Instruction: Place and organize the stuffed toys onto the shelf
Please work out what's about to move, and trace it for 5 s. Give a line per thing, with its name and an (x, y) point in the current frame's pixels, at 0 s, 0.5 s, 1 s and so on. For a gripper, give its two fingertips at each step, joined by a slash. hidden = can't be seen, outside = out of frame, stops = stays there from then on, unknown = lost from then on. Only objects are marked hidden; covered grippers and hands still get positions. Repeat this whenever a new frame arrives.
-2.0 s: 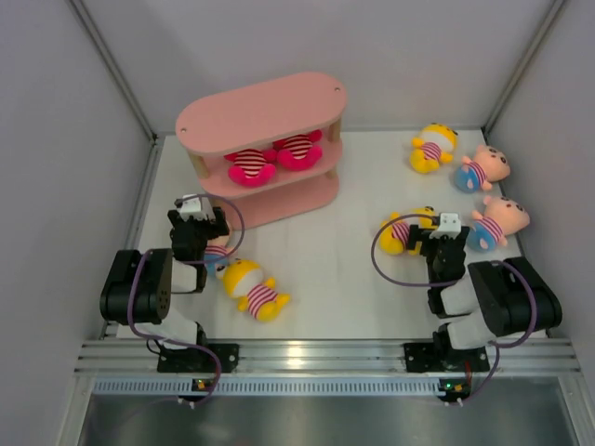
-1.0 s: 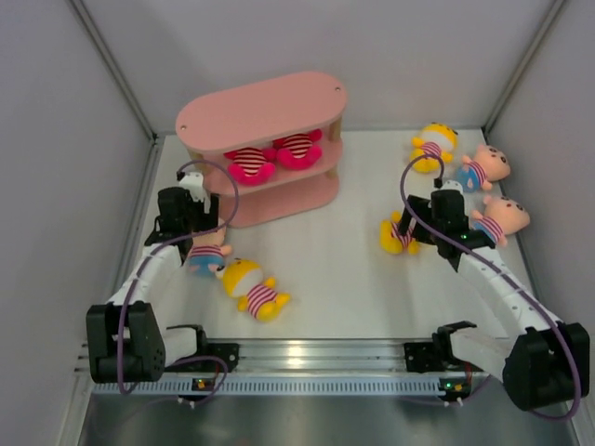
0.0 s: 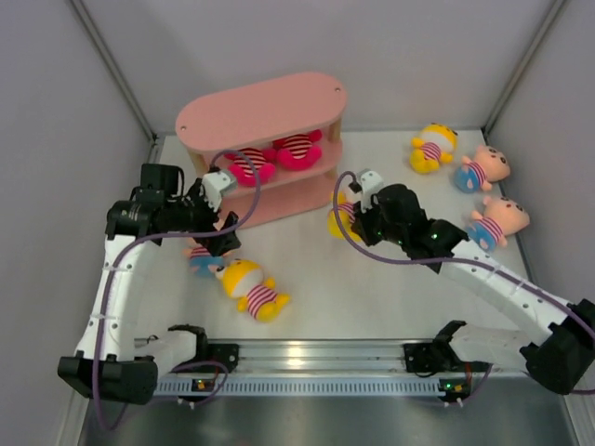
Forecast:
yellow frog plush: (358, 215) (282, 215) (253, 164) (232, 113) (212, 101) (214, 109) stops
yellow frog plush: (433, 148) (433, 148) (433, 148) (433, 148) (433, 148) (433, 148) (433, 148) (433, 148) (435, 144) (439, 140) (452, 140)
robot's left gripper: (220, 219)/(240, 243) (258, 206)/(273, 240) (264, 216)/(264, 217) (219, 127)/(220, 128) (206, 115)/(207, 115) (208, 129)/(209, 129) (196, 123)/(213, 135) (171, 127)/(204, 144) (152, 192)/(188, 198) (143, 201)/(180, 205) (143, 202)/(180, 206)
robot's right gripper: (355, 226)/(356, 225) (286, 226)/(286, 226) (282, 230)/(284, 226) (320, 222)/(346, 191) (327, 220)/(353, 195) (332, 219)/(357, 198) (335, 217)/(361, 197) (402, 173)/(430, 179) (418, 161)/(437, 176) (424, 157)/(430, 163) (441, 161)/(441, 161)

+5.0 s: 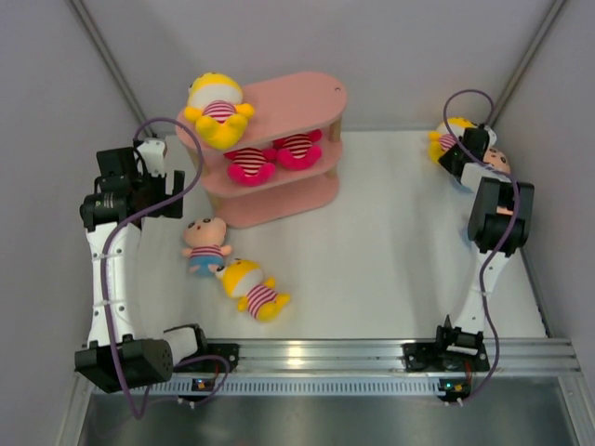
yellow frog plush: (452, 140) (439, 136) (370, 38) (265, 108) (262, 89) (298, 83) (293, 88) (280, 96) (281, 91) stops
robot's left gripper: (143, 202)/(180, 206) (144, 202)/(181, 206) (146, 210)/(182, 214) (149, 215)/(185, 221) (151, 215)/(187, 222) (153, 214)/(189, 222) (153, 215)/(189, 222) (155, 214)/(190, 222) (155, 214)/(190, 222) (153, 228)/(189, 236) (158, 254)/(192, 261)
robot's right gripper: (441, 161)/(441, 161) (427, 155)/(428, 155) (372, 81)/(373, 81) (293, 113)/(293, 113) (295, 111)/(295, 111) (300, 101)/(301, 101) (282, 122)/(282, 122) (286, 131)/(288, 129) (294, 131)/(307, 123) (288, 240)/(301, 214) (275, 305)/(283, 282)

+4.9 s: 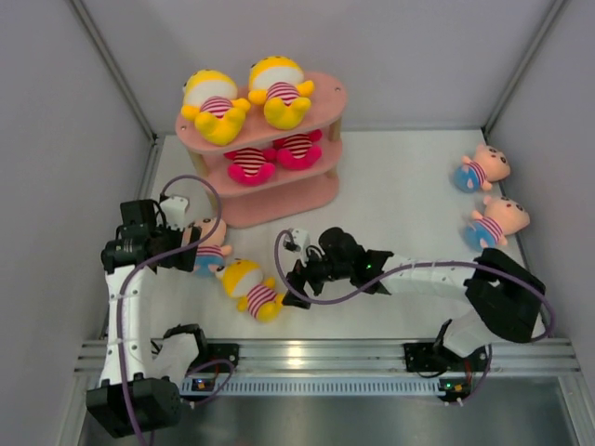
yellow frog plush: (253, 289) (247, 290) (256, 291) (325, 235) (382, 157) (360, 90) (334, 79) (325, 76) stops
robot's left gripper: (158, 253)/(192, 260) (158, 254)/(192, 261) (158, 253)/(192, 261) (156, 249)/(191, 257) (158, 245)/(192, 253) (163, 239)/(196, 248) (165, 237)/(198, 245) (165, 236)/(198, 244) (166, 236)/(199, 244) (165, 236)/(198, 244) (165, 241)/(197, 249)
robot's right gripper: (282, 301)/(292, 277) (268, 309)/(275, 290) (277, 300)/(277, 299) (316, 256)/(317, 255) (397, 161)/(398, 161) (365, 104)/(365, 104) (350, 90)/(350, 89) (338, 89)/(339, 89) (338, 89)/(349, 80) (358, 87)/(380, 76) (469, 167)/(497, 183)

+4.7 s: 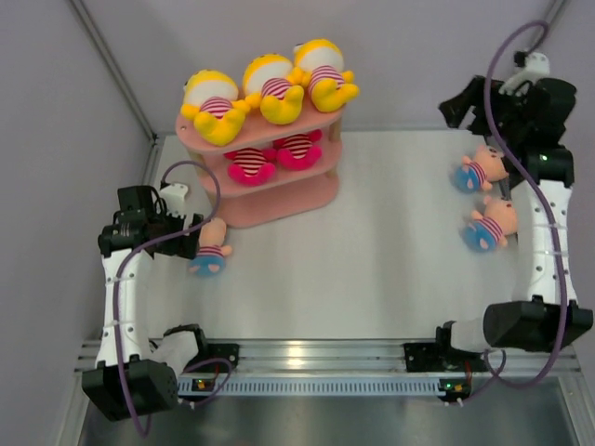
boy doll in blue pants: (496, 223) (496, 223) (496, 223) (491, 217) (482, 207) (366, 218) (319, 212) (303, 201) (310, 192) (312, 190) (315, 191)
robot's right gripper: (438, 105)/(469, 109) (470, 197)/(496, 216) (485, 213)/(509, 237) (478, 228)/(490, 240) (478, 219)/(479, 220) (369, 227)/(370, 227) (319, 231)/(320, 231) (317, 213)/(318, 213) (317, 203)/(332, 201) (317, 201)/(337, 199) (323, 193)/(348, 188)

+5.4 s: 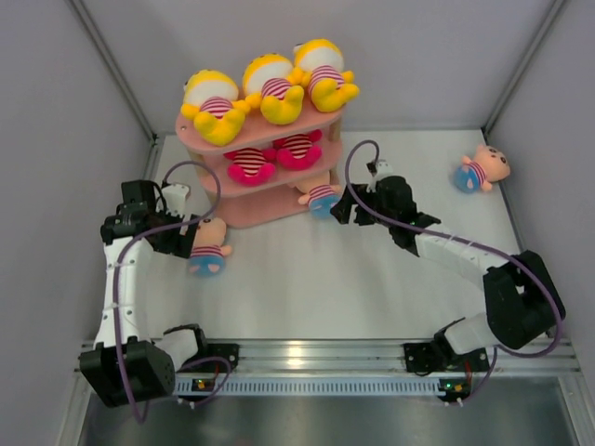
boy doll in blue pants: (316, 191) (316, 191) (306, 181) stops
boy doll in blue pants: (482, 169) (482, 169) (482, 169) (482, 169) (481, 169) (482, 166) (469, 172) (382, 186) (300, 221) (274, 210) (271, 201)
robot's right gripper: (333, 210)/(355, 208) (329, 224)/(346, 226) (317, 198)/(326, 198) (338, 198)/(357, 200) (470, 181)/(486, 200) (475, 176)/(484, 190) (469, 185)/(469, 186) (387, 191)/(388, 191) (315, 248)/(316, 248) (284, 212)/(284, 212) (282, 209)/(286, 208)

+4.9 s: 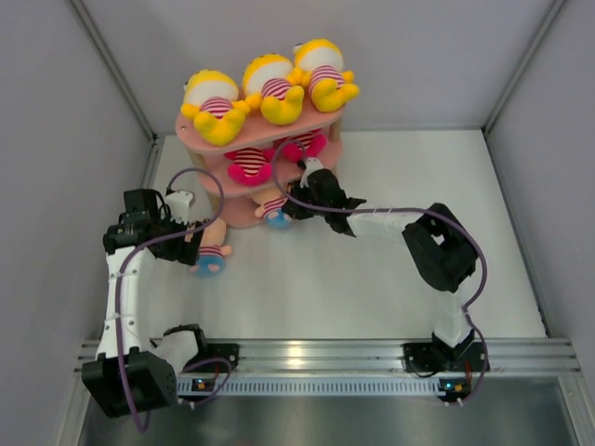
boy doll in blue pants: (271, 201) (271, 199) (271, 199) (272, 195) (274, 190) stops
boy doll in blue pants: (206, 245) (206, 245) (206, 245) (206, 245) (206, 245) (206, 245) (207, 244) (202, 232) (201, 229) (209, 230) (213, 227)
robot's left gripper: (166, 248)/(197, 257) (166, 249)/(198, 258) (167, 251)/(198, 259) (165, 252)/(197, 260) (165, 252)/(196, 260) (171, 261)/(200, 270) (185, 257)/(209, 267) (196, 260)/(197, 260) (194, 257)/(196, 258) (202, 259)/(204, 260) (206, 255)/(207, 256)
robot's right gripper: (282, 209)/(285, 209) (282, 208)/(297, 205) (275, 214)/(292, 207) (271, 226)/(284, 213) (270, 218)/(277, 211) (280, 217)/(290, 207) (282, 219)/(296, 206) (263, 242)/(276, 224) (213, 262)/(224, 241) (211, 264)/(222, 242) (222, 273)/(228, 245)

